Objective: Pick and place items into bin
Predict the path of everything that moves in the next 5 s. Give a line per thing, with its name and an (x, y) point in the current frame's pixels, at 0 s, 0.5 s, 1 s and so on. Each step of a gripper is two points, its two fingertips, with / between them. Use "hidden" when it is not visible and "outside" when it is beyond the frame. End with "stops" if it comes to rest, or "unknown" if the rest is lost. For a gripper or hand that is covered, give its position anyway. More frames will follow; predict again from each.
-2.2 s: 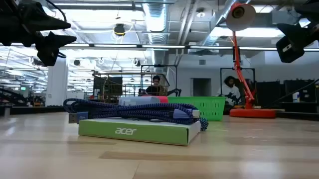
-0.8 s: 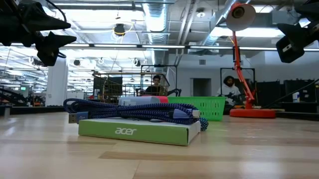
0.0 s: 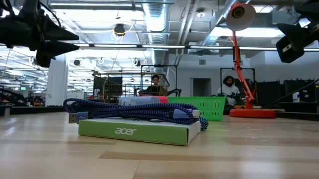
robot's left gripper: (79, 46)/(79, 38) (79, 46)/(79, 37) (79, 49)/(79, 39) (77, 43)/(75, 31) (77, 41)/(73, 30) stops
robot's right gripper: (298, 10)/(279, 26) (297, 10)/(279, 26) outside/(265, 5) outside outside (161, 32)/(157, 35) (169, 61)/(154, 63) (155, 65)/(141, 65) (160, 87)/(145, 85) stops

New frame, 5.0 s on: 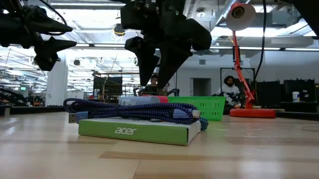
pink charger block: (155, 104) (155, 104) (154, 104) (155, 104) (153, 104) (147, 84) (140, 53) (141, 46) (140, 68) hidden hidden
robot's right gripper: (159, 87)/(143, 86) (158, 96)/(142, 93) (155, 100)/(139, 96) (155, 109)/(143, 106) (161, 121)/(149, 119) (144, 91)/(139, 91) (124, 44)/(124, 46) (133, 51)/(135, 51) (133, 52)/(136, 54) (133, 52)/(137, 54) (142, 47)/(139, 50)

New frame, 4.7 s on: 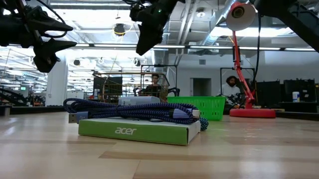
robot's right gripper: (137, 53)/(139, 55) (140, 37)/(133, 40) (152, 28)/(138, 33) (151, 54)/(136, 55) (148, 46)/(146, 56) (142, 45)/(146, 58) (156, 49)/(153, 59) (122, 39)/(133, 54) (123, 46)/(138, 59) (126, 55)/(140, 66) (125, 79)/(141, 85)

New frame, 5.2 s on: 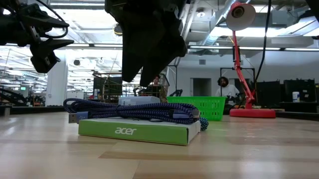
white charger block: (139, 106) (140, 106) (141, 106) (139, 101) (136, 106) (136, 106) (136, 106) (135, 105) (132, 94) (121, 52) (133, 58)
robot's right gripper: (127, 81)/(142, 86) (139, 101)/(151, 102) (137, 106)/(149, 106) (139, 101)/(146, 103) (132, 88)/(132, 88) (126, 84)/(137, 90) (133, 104)/(146, 106) (131, 112)/(145, 113) (130, 103)/(142, 108) (113, 43)/(124, 49) (129, 54)/(137, 57)

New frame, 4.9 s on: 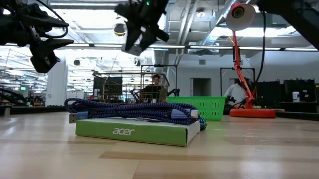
white charger block: (132, 49) (140, 93) hidden hidden hidden hidden hidden hidden hidden hidden (132, 109)
dark blue braided USB cable: (133, 111) (133, 111) (133, 111) (133, 111) (133, 111) (133, 111) (133, 111) (133, 111) (133, 111) (133, 111) (140, 104)
robot's left gripper: (72, 40)/(68, 26) (73, 40)/(70, 27) (73, 39)/(68, 26) (62, 12)/outside (66, 10)/outside (66, 30)/(44, 14) (88, 88)/(69, 83) (99, 102)/(85, 102) (94, 107)/(78, 108) (91, 116)/(74, 117) (90, 128)/(81, 129)
robot's right gripper: (127, 50)/(135, 54) (135, 60)/(142, 64) (133, 48)/(140, 52) outside outside outside outside outside outside stops

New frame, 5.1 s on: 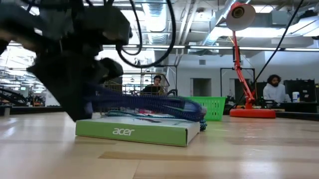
dark blue braided USB cable: (142, 103) (153, 40) hidden hidden hidden hidden hidden (198, 52) (196, 72) (196, 88) (198, 97)
robot's left gripper: (87, 122)/(83, 122) (107, 49)/(107, 49) outside outside outside outside outside outside outside outside outside
robot's right gripper: outside outside outside outside outside/(178, 3) (187, 1)/(187, 1) (203, 11)/(203, 11) (207, 46)/(208, 46) (205, 74)/(206, 74) (202, 86)/(203, 86) (195, 87)/(199, 87)

